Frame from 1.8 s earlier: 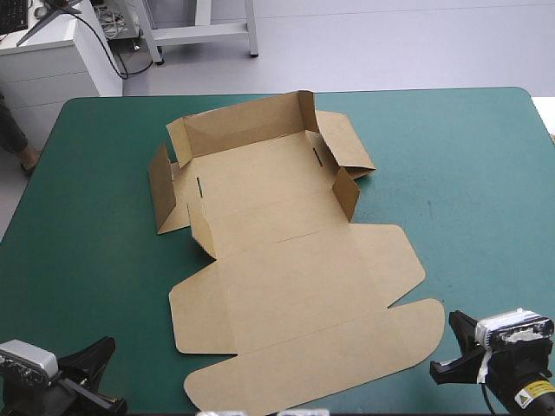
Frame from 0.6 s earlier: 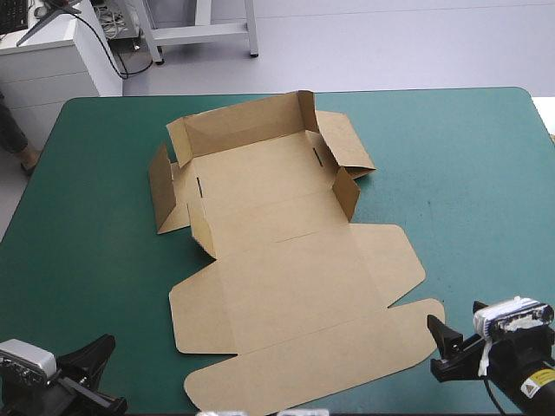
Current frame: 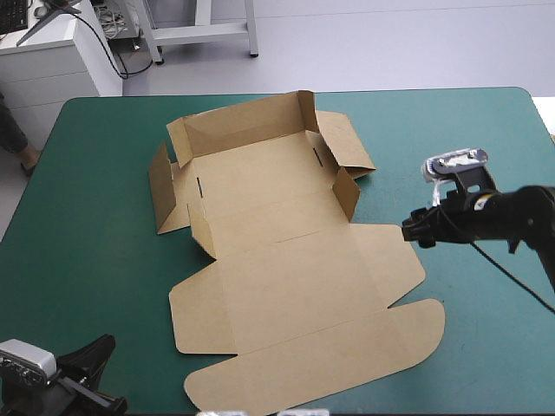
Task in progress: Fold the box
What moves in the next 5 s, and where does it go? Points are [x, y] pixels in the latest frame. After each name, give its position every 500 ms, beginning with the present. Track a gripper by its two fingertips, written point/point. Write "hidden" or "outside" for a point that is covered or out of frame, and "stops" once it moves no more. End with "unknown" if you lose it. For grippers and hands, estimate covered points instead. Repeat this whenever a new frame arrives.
brown cardboard box: [290, 250] [290, 250] [290, 250] [293, 250] [308, 252] [318, 263] [282, 295] [288, 287] [290, 284] stops
right gripper: [411, 219]/[439, 205] [362, 184]/[383, 173] [349, 192]/[367, 184] [343, 198]/[356, 193] [355, 195]/[359, 193] [357, 194]/[360, 190] [299, 218]/[300, 214] [299, 211]/[299, 206] [298, 209]/[298, 196] [297, 190]/[304, 170] [338, 208]/[347, 192]

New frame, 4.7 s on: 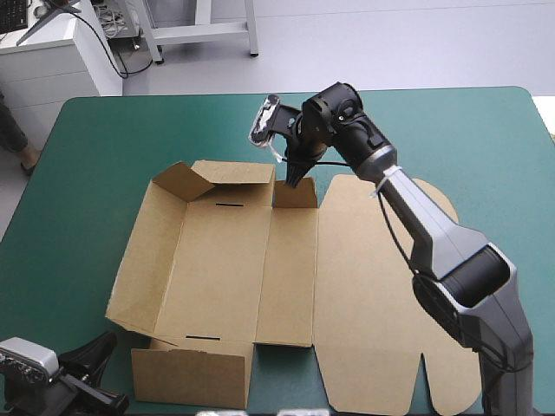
left gripper: [109, 332]/[115, 335] [109, 332]/[115, 335] [109, 332]/[115, 335] [107, 332]/[121, 339] [105, 331]/[128, 343] [102, 326]/[141, 343] [114, 282]/[153, 294] [118, 257]/[144, 269] [122, 234]/[137, 246] [133, 256]/[150, 265] [146, 274]/[164, 279]
right gripper: [297, 176]/[308, 155] [368, 232]/[376, 219] [438, 288]/[445, 283] [443, 316]/[448, 312] [431, 338]/[436, 332] [430, 338]/[435, 333] stops

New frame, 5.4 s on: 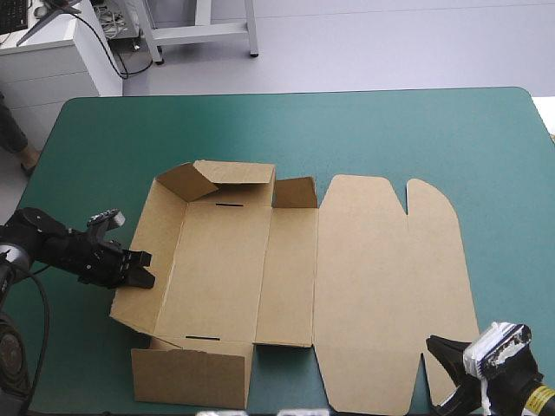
brown cardboard box: [291, 283] [299, 261] [309, 272] [310, 281] [298, 287] stops
left gripper: [149, 280]/[154, 283] [167, 215]/[171, 217] [221, 187]/[223, 191] [255, 170]/[256, 175] [255, 169]/[255, 174] [251, 170]/[251, 175] [248, 171]/[248, 176] stops
right gripper: [427, 341]/[432, 335] [427, 341]/[432, 335] [426, 340]/[431, 334] [428, 337]/[433, 332] [433, 331]/[438, 326] [432, 330]/[439, 325] [432, 330]/[440, 324] [426, 332]/[455, 313] [450, 303]/[489, 285] [475, 219]/[522, 208] [450, 127]/[496, 120]

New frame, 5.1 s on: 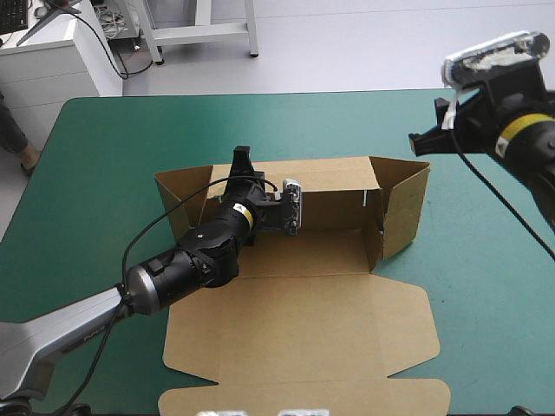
left gripper: [246, 172]/[246, 177] [246, 172]/[246, 177] [246, 172]/[246, 177] [246, 172]/[246, 177] [246, 172]/[246, 177] [246, 172]/[246, 177] [246, 172]/[246, 177] [248, 172]/[248, 180] [252, 172]/[250, 185] [255, 172]/[252, 191] [278, 178]/[273, 212]
right gripper: [437, 101]/[481, 94] [423, 82]/[451, 71] [394, 120]/[416, 108] [391, 148]/[408, 138] [388, 176]/[401, 167] [382, 215]/[394, 207] [359, 229]/[368, 222] [350, 230]/[361, 223] [348, 225]/[364, 218] [346, 219]/[367, 212] [348, 212]/[363, 208]

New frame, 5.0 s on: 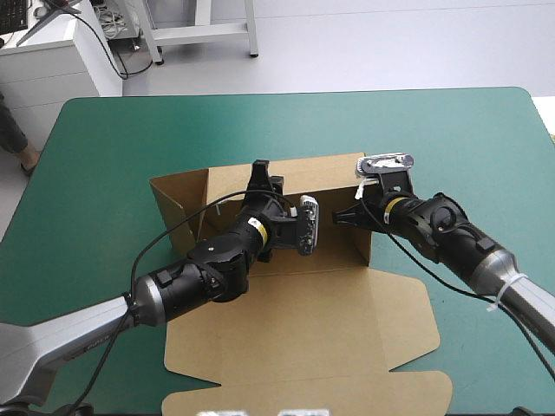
brown cardboard box: [292, 283] [295, 277] [303, 277] [324, 271] [330, 266] [329, 264] [329, 264] [328, 265] [328, 265] [332, 255] [341, 233]
left gripper: [278, 178]/[273, 212] [288, 192]/[283, 232] [236, 146]/[258, 192] [138, 139]/[177, 162] [105, 207]/[149, 220] [79, 284]/[121, 293] [53, 312]/[95, 318] [52, 315]/[94, 321] [51, 319]/[92, 325] stops
right gripper: [348, 212]/[363, 208] [353, 200]/[359, 199] [367, 189]/[373, 189] [379, 176]/[385, 175] [377, 174]/[383, 173] [374, 175]/[381, 174] [374, 176]/[383, 174] [374, 177]/[388, 175] [374, 179]/[393, 176] [382, 171]/[401, 168] [397, 152]/[411, 150]

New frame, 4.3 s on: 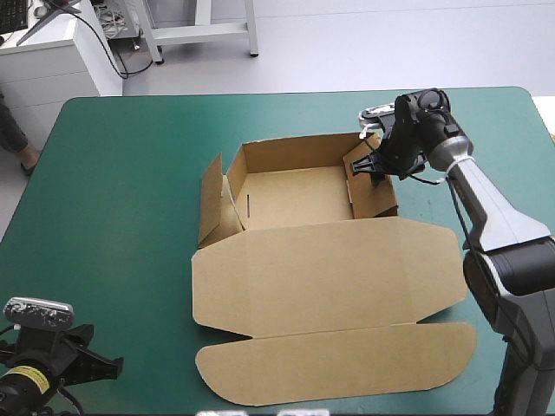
brown cardboard box: [328, 265] [337, 243] [346, 221] [356, 198] [358, 196] [360, 197] [360, 197] [360, 198] [359, 200] [357, 209] [354, 219]
left gripper: [50, 321]/[91, 327] [53, 320]/[92, 325] [56, 319]/[93, 324] [59, 318]/[95, 322] [90, 292]/[130, 298] [113, 229]/[153, 235] [135, 167]/[168, 175] [165, 156]/[187, 165] [193, 146]/[205, 155] [209, 137]/[218, 144] [224, 129]/[231, 133]
right gripper: [375, 179]/[396, 176] [390, 161]/[407, 158] [406, 142]/[417, 141] [422, 124]/[428, 123] [430, 119]/[436, 118] [430, 120]/[436, 119] [430, 120]/[436, 119] [430, 120]/[436, 119] [427, 121]/[433, 121] [417, 127]/[424, 126] [407, 132]/[414, 131]

